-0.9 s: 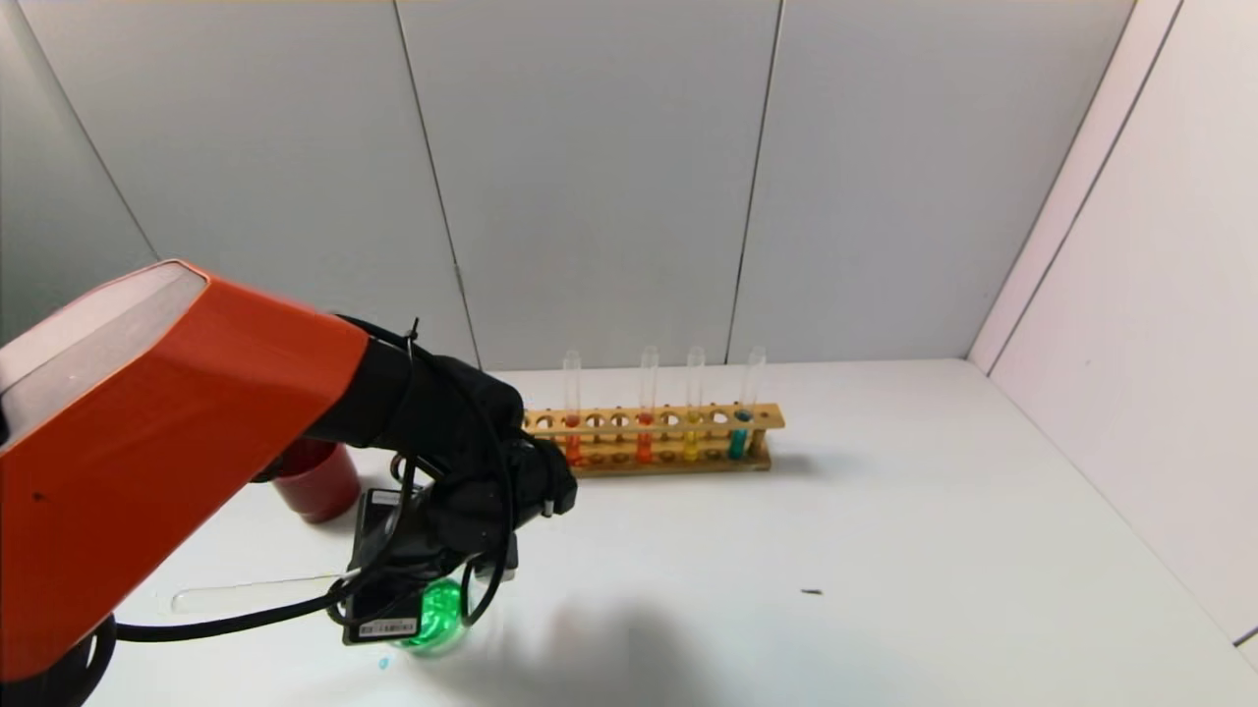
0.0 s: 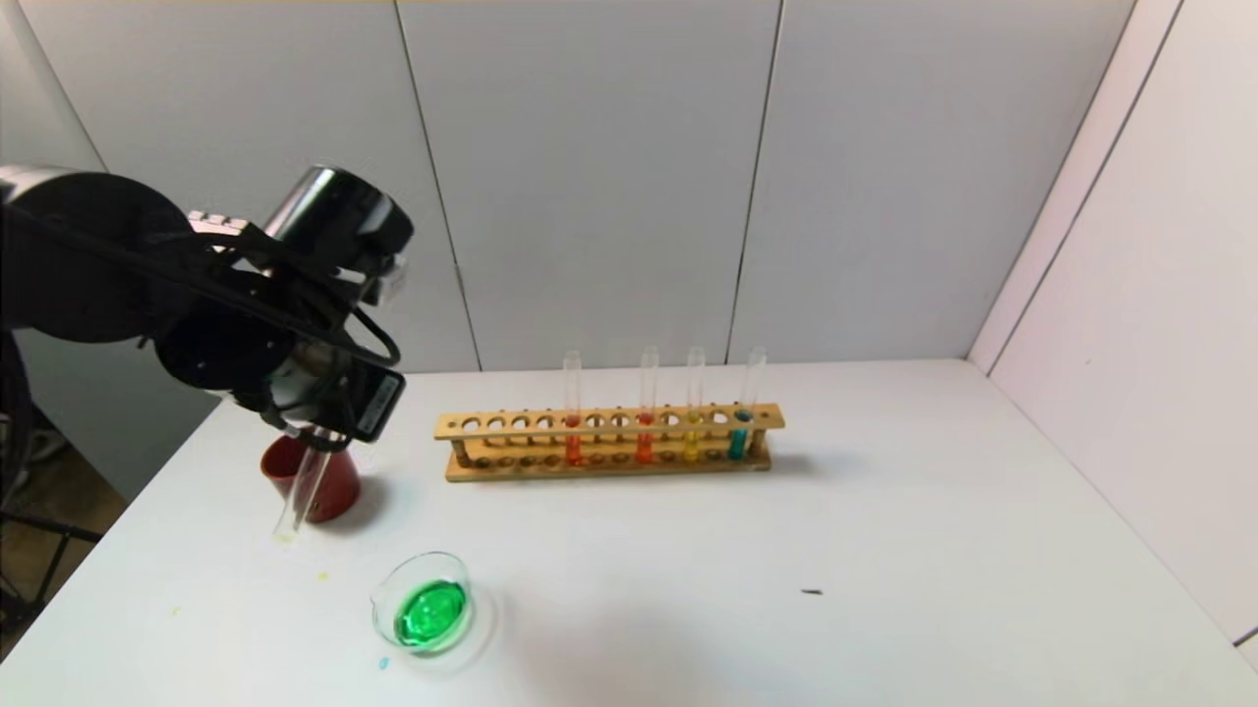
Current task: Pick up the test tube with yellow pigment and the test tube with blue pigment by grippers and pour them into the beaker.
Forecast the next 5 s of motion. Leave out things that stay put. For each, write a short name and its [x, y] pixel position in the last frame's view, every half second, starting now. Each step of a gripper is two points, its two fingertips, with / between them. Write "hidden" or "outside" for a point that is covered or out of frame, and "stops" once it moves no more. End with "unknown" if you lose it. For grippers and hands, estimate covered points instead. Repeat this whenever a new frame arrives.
clear test tube with yellow residue: [311, 469] [292, 419] [273, 369] [294, 393] [300, 421] [304, 429] stops
robot's left gripper: [340, 384]/[357, 391] [270, 306]/[288, 308] [265, 310]/[281, 311] [284, 339]/[299, 339] [290, 364]/[304, 364] [282, 384]/[305, 384] [239, 387]/[328, 386] [203, 344]/[315, 348] [44, 319]/[188, 325] outside/[22, 374] outside

